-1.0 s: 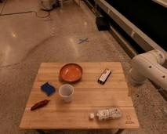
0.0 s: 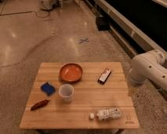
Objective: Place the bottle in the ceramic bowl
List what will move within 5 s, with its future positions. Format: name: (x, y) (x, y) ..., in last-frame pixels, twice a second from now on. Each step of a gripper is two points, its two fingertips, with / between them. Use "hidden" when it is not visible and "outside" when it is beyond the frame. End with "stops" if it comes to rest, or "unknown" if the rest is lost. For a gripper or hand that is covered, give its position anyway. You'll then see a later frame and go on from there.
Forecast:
clear plastic bottle with white cap: (106, 114) (106, 114) (106, 114) (106, 114) (106, 114) (106, 114) (106, 114) (106, 114) (106, 115) (106, 115) (105, 109)
robot's right gripper: (128, 95)/(124, 79) (128, 95)/(124, 79) (128, 95)/(124, 79) (128, 95)/(124, 79) (127, 99)/(122, 83) (123, 108)/(118, 93) (120, 114)/(115, 98) (118, 117)/(111, 101) (116, 117)/(109, 102) (114, 115)/(111, 107) (112, 106)/(111, 105)

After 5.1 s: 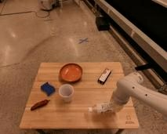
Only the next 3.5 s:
clear plastic bottle with white cap: (105, 107) (99, 94) (99, 93) (97, 90) (93, 82) (88, 76) (82, 72) (76, 67)
robot's right gripper: (111, 104)/(111, 103) (106, 91)/(105, 90) (105, 90)/(104, 89) (105, 89)/(104, 88) (100, 80)/(100, 79) (95, 72)/(95, 71) (88, 67)/(88, 66) (82, 67)/(81, 61)

